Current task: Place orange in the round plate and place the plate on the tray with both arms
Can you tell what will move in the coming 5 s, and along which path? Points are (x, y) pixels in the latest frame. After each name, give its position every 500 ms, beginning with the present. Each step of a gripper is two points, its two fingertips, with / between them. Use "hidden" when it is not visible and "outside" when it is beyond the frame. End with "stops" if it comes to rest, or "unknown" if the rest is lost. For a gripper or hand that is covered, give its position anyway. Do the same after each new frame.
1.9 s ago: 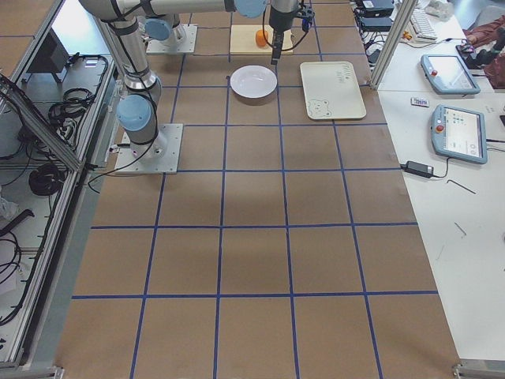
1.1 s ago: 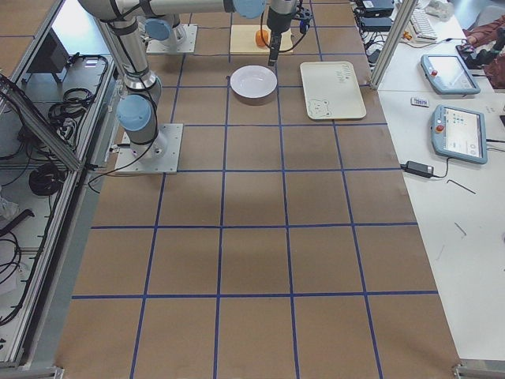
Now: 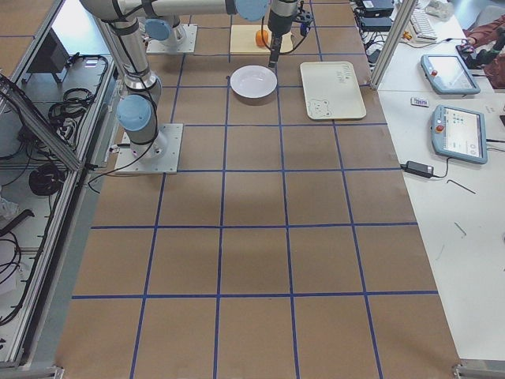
orange: (262, 38) (262, 38) (262, 38) (262, 38) (262, 38) (262, 38) (262, 38) (261, 44) (259, 55) (257, 66) (256, 73)
robot's left gripper: outside outside outside outside outside (267, 11)/(268, 21) (260, 26)/(261, 37) (261, 31)/(261, 39) (261, 39)/(263, 45) (252, 59)/(256, 65) (249, 68)/(255, 75)

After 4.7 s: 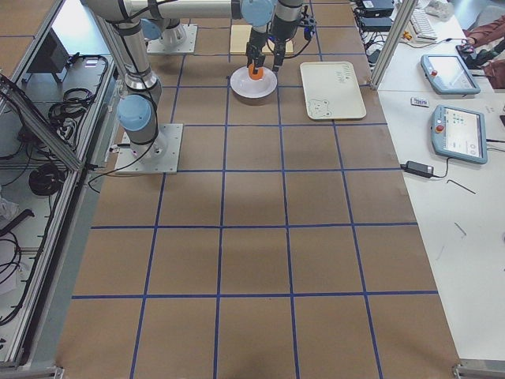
robot's left gripper: (250, 67)/(255, 73) (255, 57)/(261, 67) (275, 13)/(277, 24) outside outside outside stops
robot's right gripper: (276, 54)/(275, 71) (279, 57)/(278, 73) (278, 63)/(277, 79) (280, 73)/(278, 91) (275, 81)/(274, 99) (268, 89)/(269, 107) (264, 87)/(265, 104) (261, 86)/(263, 101) (260, 90)/(261, 99) (260, 94)/(260, 95) (263, 92)/(263, 93)

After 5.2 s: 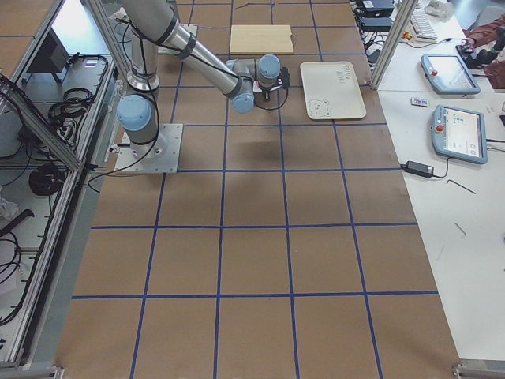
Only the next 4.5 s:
white round plate: (259, 77) (272, 73) (298, 73) (323, 73) (325, 76) (326, 79) stops
robot's right gripper: (265, 90)/(265, 91) (273, 85)/(273, 86) (299, 81)/(299, 82) (325, 87)/(325, 88) (328, 94)/(327, 95) (330, 90)/(329, 97) (333, 76)/(331, 96) (320, 73)/(319, 92) (294, 59)/(292, 76) (286, 52)/(285, 68)

